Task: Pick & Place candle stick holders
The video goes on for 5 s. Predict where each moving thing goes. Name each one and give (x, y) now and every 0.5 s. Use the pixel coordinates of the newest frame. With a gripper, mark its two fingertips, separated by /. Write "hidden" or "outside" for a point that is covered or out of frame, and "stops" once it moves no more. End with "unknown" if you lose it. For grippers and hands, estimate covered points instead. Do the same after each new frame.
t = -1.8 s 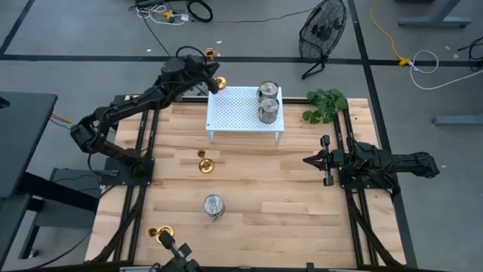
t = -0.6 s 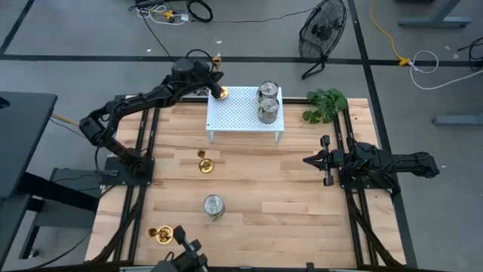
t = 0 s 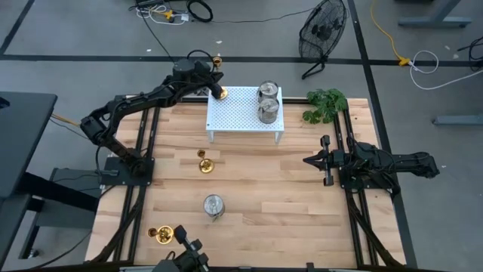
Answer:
robot's left gripper: (223, 74)/(223, 75) (223, 74)/(224, 75) (224, 73)/(224, 74) (223, 73)/(225, 74) (221, 71)/(226, 75) (219, 74)/(226, 80) (215, 78)/(221, 85) (216, 95)/(221, 103) (212, 113)/(214, 123) (206, 118)/(208, 128) (208, 132)/(207, 143)

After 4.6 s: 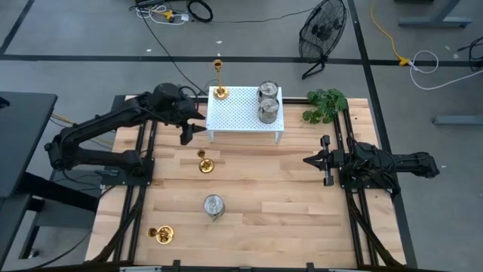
robot's left gripper: (205, 119)/(207, 129) (209, 137)/(207, 148) (208, 163)/(202, 174) (204, 178)/(195, 190) (207, 182)/(196, 199) (212, 187)/(197, 206) (212, 196)/(196, 213) (213, 196)/(198, 213) (217, 198)/(202, 216) (221, 196)/(208, 214) (221, 197)/(208, 214)

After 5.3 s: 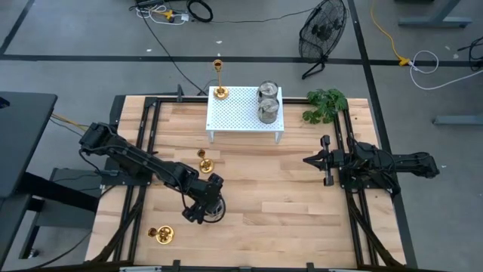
silver glass candle jar: (214, 206) (212, 208) (212, 207) (213, 207) (214, 207) (215, 207) (216, 208) (216, 208) (222, 204) (235, 187) (236, 172)
robot's left gripper: (221, 197)/(208, 215) (220, 197)/(206, 214) (220, 198)/(205, 214) (220, 197)/(205, 213) (221, 196)/(206, 212) (223, 198)/(208, 214) (222, 199)/(209, 214) (222, 199)/(208, 214) (228, 194)/(216, 211) (240, 175)/(229, 195) (240, 159)/(231, 180)

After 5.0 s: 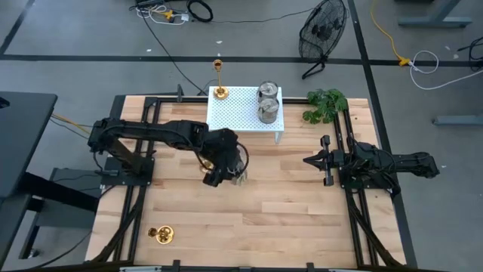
silver glass candle jar: (236, 171) (232, 146) (230, 120) (228, 112) stops
robot's left gripper: (239, 158)/(231, 178) (234, 132)/(231, 152) (228, 106)/(229, 124) (224, 97)/(228, 115) (229, 98)/(231, 115) (230, 97)/(230, 116) (228, 96)/(229, 115) (230, 92)/(232, 111) (226, 93)/(227, 109) (218, 106)/(219, 117) (219, 108)/(220, 116)

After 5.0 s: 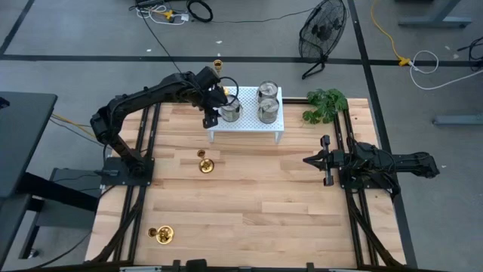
silver glass candle jar: (231, 109) (236, 108) (237, 108) (238, 107) (239, 106) (239, 106) (241, 106) (243, 105) (246, 105) stops
robot's left gripper: (219, 108)/(220, 116) (225, 105)/(226, 112) (224, 110)/(225, 115) (229, 113)/(230, 116) (235, 108)/(235, 110) (229, 111)/(229, 112) (228, 105)/(228, 106) (231, 104)/(231, 105) (236, 101)/(236, 101) stops

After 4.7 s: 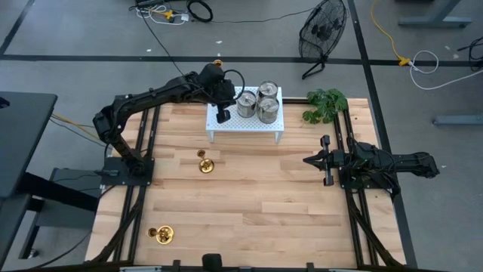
robot's left gripper: (235, 103)/(235, 103) (235, 103)/(235, 103) (236, 103)/(236, 103) (238, 105)/(238, 105) (242, 101)/(242, 101) (238, 101)/(238, 101) (236, 108)/(236, 108) (226, 110)/(226, 110) (210, 121)/(210, 121) (208, 135)/(208, 135) (200, 141)/(200, 141)

